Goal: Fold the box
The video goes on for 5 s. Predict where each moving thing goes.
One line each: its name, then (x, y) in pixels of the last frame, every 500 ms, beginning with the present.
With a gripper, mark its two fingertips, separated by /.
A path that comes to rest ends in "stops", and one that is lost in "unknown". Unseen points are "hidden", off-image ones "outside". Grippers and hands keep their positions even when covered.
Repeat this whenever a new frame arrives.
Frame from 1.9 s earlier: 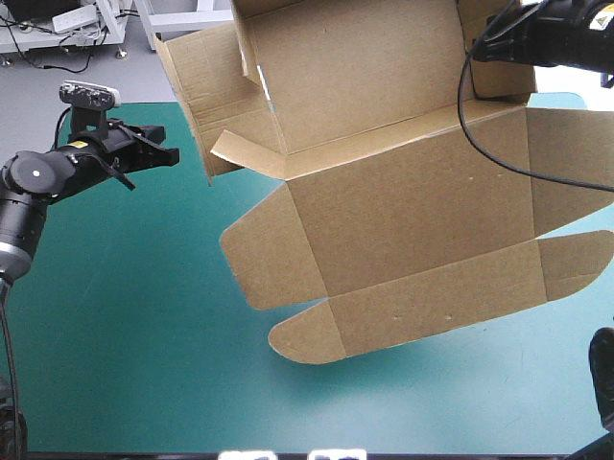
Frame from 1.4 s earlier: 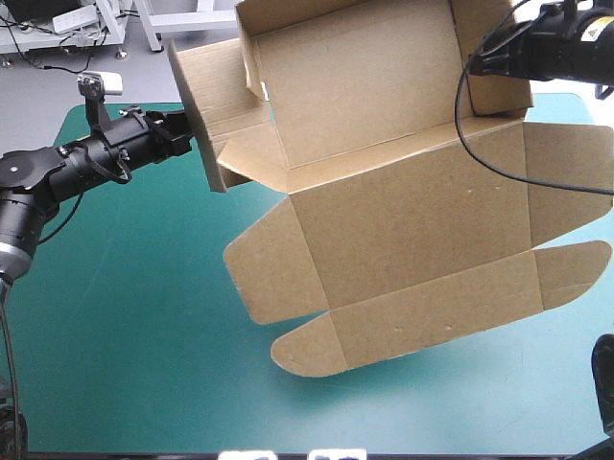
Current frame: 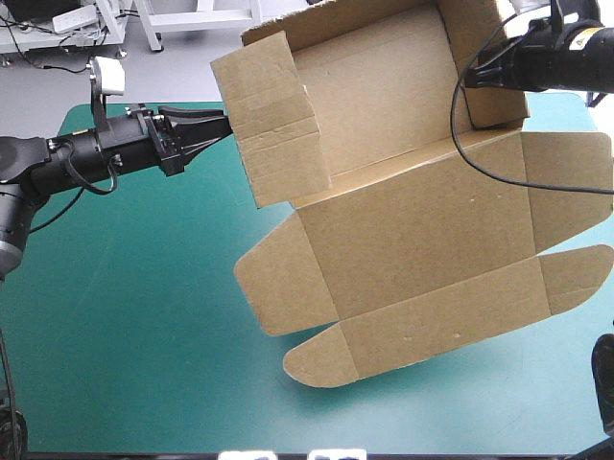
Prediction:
brown cardboard box: (408, 192) (389, 199) (369, 206) (350, 213) (335, 203) (320, 193) (307, 193) (304, 229) (302, 292) (296, 313) (296, 309)
left gripper: (236, 128)/(232, 120) (225, 126)/(221, 120) (213, 123)/(210, 120) (202, 121)/(199, 120) (198, 119)/(195, 119) (195, 117)/(192, 119) (193, 120)/(189, 122) (215, 138)/(209, 141) (242, 171)/(231, 178) (248, 184)/(236, 191) (249, 186)/(237, 193)
right gripper: (464, 79)/(475, 74) (436, 86)/(446, 82) (407, 94)/(418, 90) (378, 101)/(389, 98) (363, 94)/(374, 91) (349, 87)/(360, 84) (343, 90)/(355, 88) (343, 118)/(356, 116) (342, 174)/(357, 174) (339, 200)/(355, 200) (338, 203)/(354, 203)

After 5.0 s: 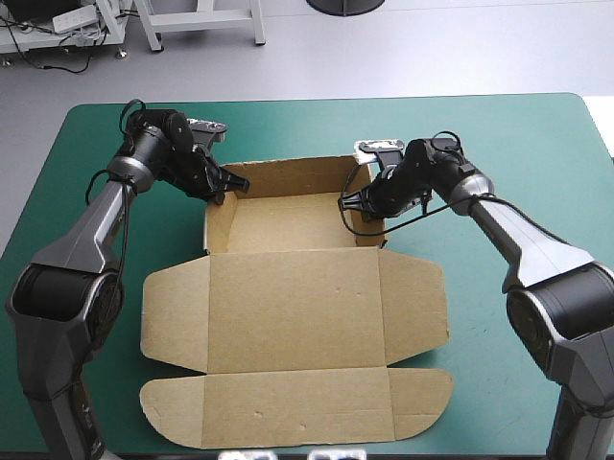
brown cardboard box: (296, 309) (306, 302) (313, 292) (313, 291) (313, 291) (313, 291) (342, 297) (433, 213) (503, 263) (494, 274) (485, 284)
left gripper: (249, 186)/(237, 194) (254, 188)/(236, 198) (257, 168)/(240, 181) (220, 168)/(201, 169) (142, 206)/(114, 180) (81, 237)/(47, 188) (63, 309)/(37, 243) (83, 342)/(56, 281) (86, 340)/(60, 279) (91, 340)/(67, 280) (97, 340)/(73, 282)
right gripper: (338, 203)/(354, 203) (344, 199)/(365, 202) (351, 176)/(371, 177) (352, 168)/(372, 169) (350, 174)/(375, 178) (345, 180)/(373, 189) (344, 176)/(365, 180) (445, 102)/(463, 105) (554, 147)/(575, 154) (548, 155)/(569, 164) (541, 163)/(562, 175)

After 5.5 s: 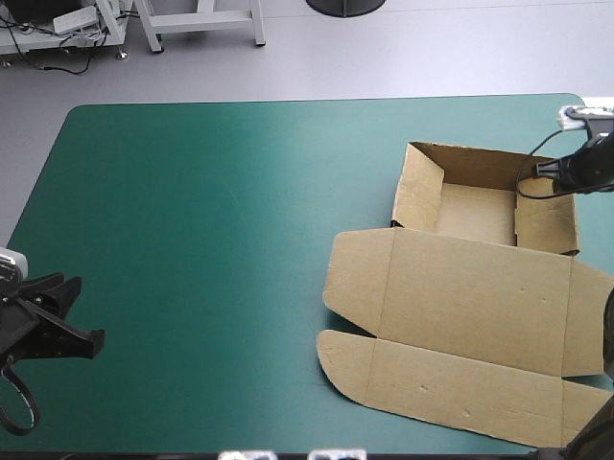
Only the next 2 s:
left gripper: (102, 340)/(80, 284) (102, 346)/(79, 283) (117, 394)/(98, 315) (146, 451)/(134, 366) (158, 448)/(148, 366)
right gripper: (533, 171)/(555, 185) (562, 124)/(588, 137) (563, 249)/(606, 230) (516, 424)/(582, 366) (505, 407)/(562, 357)

